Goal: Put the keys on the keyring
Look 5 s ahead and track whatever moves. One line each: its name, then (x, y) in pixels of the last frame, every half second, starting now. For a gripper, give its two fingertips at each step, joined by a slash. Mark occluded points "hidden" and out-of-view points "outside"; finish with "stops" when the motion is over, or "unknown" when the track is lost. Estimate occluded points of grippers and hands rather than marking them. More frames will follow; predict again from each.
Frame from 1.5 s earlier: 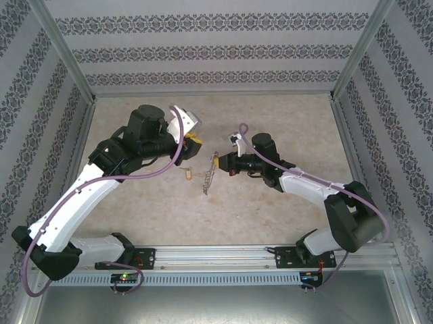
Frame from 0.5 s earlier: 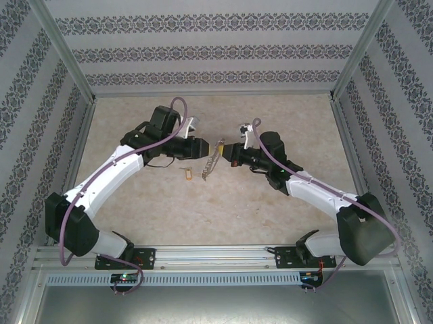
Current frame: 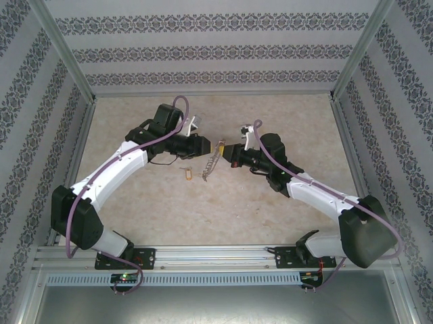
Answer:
large metal keyring plate with small rings: (213, 160) (218, 148) (223, 137) (231, 129) (234, 126) (238, 125) (242, 123) stops
robot's left gripper: (208, 152)/(212, 151) (206, 155)/(212, 153) (208, 136)/(216, 133) (220, 131)/(227, 128) (218, 128)/(226, 126) (228, 126)/(235, 125) (233, 130)/(240, 129) (236, 123)/(241, 123) (237, 115)/(241, 115) (236, 118)/(240, 118) (240, 120)/(240, 120)
robot's right gripper: (220, 148)/(220, 148) (221, 146)/(221, 146) (233, 130)/(233, 130) (242, 118)/(242, 118) (246, 116)/(246, 116) (249, 115)/(249, 115) (250, 114)/(250, 114) (250, 114)/(250, 114) (248, 115)/(249, 115) (250, 116)/(250, 117) (250, 118)/(251, 119)

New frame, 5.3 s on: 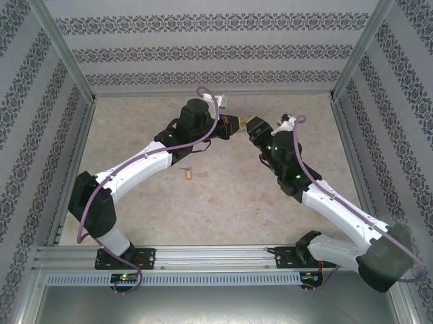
large metal keyring plate with small rings: (242, 124) (226, 124) (218, 138) (212, 147) (208, 147) (207, 146) (201, 146) (202, 147) (202, 148) (201, 148) (201, 142)
robot's left gripper: (240, 121)/(240, 121) (218, 114)/(218, 114) (209, 129)/(209, 129) (203, 135)/(203, 135) (203, 133)/(203, 133) stops
robot's right gripper: (251, 118)/(254, 122) (255, 117)/(267, 120) (244, 113)/(253, 107) (225, 113)/(230, 104) (212, 126)/(214, 117) (207, 130)/(210, 120) (207, 131)/(209, 122) (207, 133)/(209, 124) (208, 135)/(209, 126) (203, 138)/(204, 131) (203, 134)/(203, 133)

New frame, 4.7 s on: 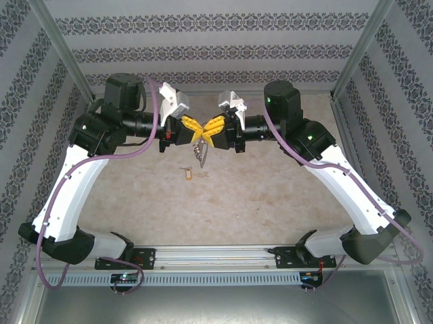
large metal keyring plate with small rings: (201, 148) (202, 137) (203, 126) (201, 119) (200, 118) (196, 119) (195, 119) (198, 128) (201, 144) (202, 150) (200, 148)
robot's left gripper: (202, 132)/(202, 132) (201, 128)/(202, 133) (194, 117)/(196, 130) (190, 107)/(191, 116) (186, 92)/(188, 101) (190, 93)/(192, 101) (195, 99)/(195, 102) (195, 103)/(195, 103) (196, 134)/(196, 134) (200, 140)/(200, 140) (200, 139)/(200, 139)
robot's right gripper: (203, 137)/(203, 132) (203, 133)/(203, 133) (206, 114)/(206, 113) (206, 103)/(206, 103) (206, 103)/(206, 102) (201, 103)/(201, 102) (199, 103)/(199, 102) (202, 108)/(206, 97) (216, 120)/(220, 109) (203, 142)/(206, 130) (203, 139)/(204, 139)

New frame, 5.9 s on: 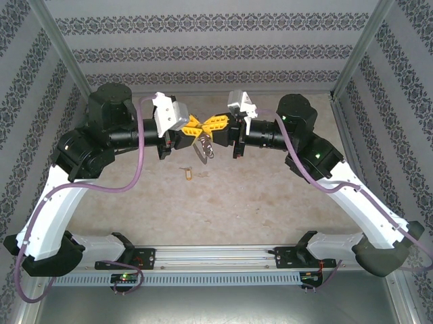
large metal keyring plate with small rings: (203, 144) (204, 138) (201, 134) (201, 148) (203, 153) (202, 151) (202, 146) (202, 136) (200, 136) (202, 136) (201, 132)
robot's left gripper: (201, 127)/(202, 132) (200, 123)/(200, 123) (200, 124)/(200, 124) (200, 140)/(200, 140) (201, 140)/(201, 140) (200, 140)/(200, 140) (201, 130)/(202, 135) (200, 124)/(201, 128) (198, 122)/(200, 126) (201, 122)/(201, 122) (200, 119)/(200, 119)
robot's right gripper: (203, 127)/(203, 127) (203, 120)/(204, 120) (204, 124)/(207, 116) (210, 133)/(213, 123) (207, 144)/(209, 134) (204, 140)/(204, 139) (204, 133)/(204, 132) (208, 121)/(208, 120) (207, 122)/(207, 122) (204, 121)/(204, 121) (206, 124)/(210, 112)

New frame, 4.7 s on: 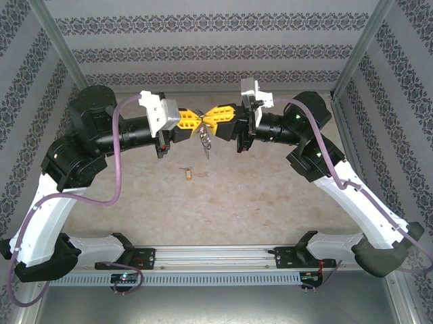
large metal keyring plate with small rings: (204, 134) (198, 130) (204, 139) (202, 136) (200, 134) (198, 131) (195, 126) (191, 121) (194, 120) (196, 119) (199, 119)
robot's left gripper: (201, 121)/(201, 121) (196, 121)/(196, 121) (196, 128)/(196, 128) (198, 128)/(198, 128) (198, 129)/(198, 129) (197, 117)/(198, 120) (196, 110)/(198, 114) (193, 103)/(194, 108) (193, 101)/(195, 106) (195, 98)/(196, 103) (195, 95)/(197, 100)
robot's right gripper: (204, 121)/(204, 119) (210, 123)/(215, 113) (206, 122)/(210, 111) (204, 132)/(206, 121) (201, 130)/(201, 129) (201, 117)/(202, 117) (205, 105)/(205, 104) (200, 105)/(201, 105) (199, 102)/(199, 102) (201, 98)/(201, 97) (201, 99)/(201, 99)

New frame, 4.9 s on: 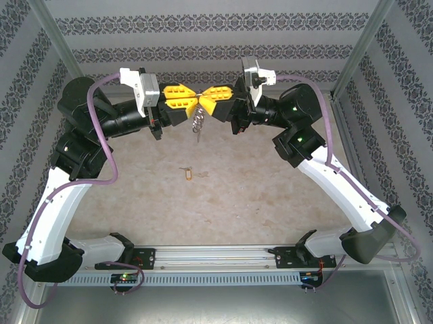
large metal keyring plate with small rings: (198, 119) (202, 118) (199, 119) (198, 120) (200, 123) (199, 125) (195, 133) stops
robot's left gripper: (195, 95)/(197, 100) (196, 95)/(198, 101) (198, 98)/(198, 98) (200, 108)/(200, 108) (200, 110)/(200, 110) (197, 115)/(197, 115) (197, 118)/(197, 118) (197, 119)/(197, 119) (198, 118)/(198, 118) (198, 117)/(198, 117) (197, 120)/(197, 120)
robot's right gripper: (201, 99)/(201, 98) (202, 98)/(201, 98) (201, 98)/(201, 97) (204, 111)/(205, 104) (205, 121)/(207, 114) (208, 122)/(210, 113) (201, 125)/(203, 116) (202, 119)/(202, 118) (200, 119)/(200, 118) (200, 117)/(200, 117) (203, 123)/(210, 105)

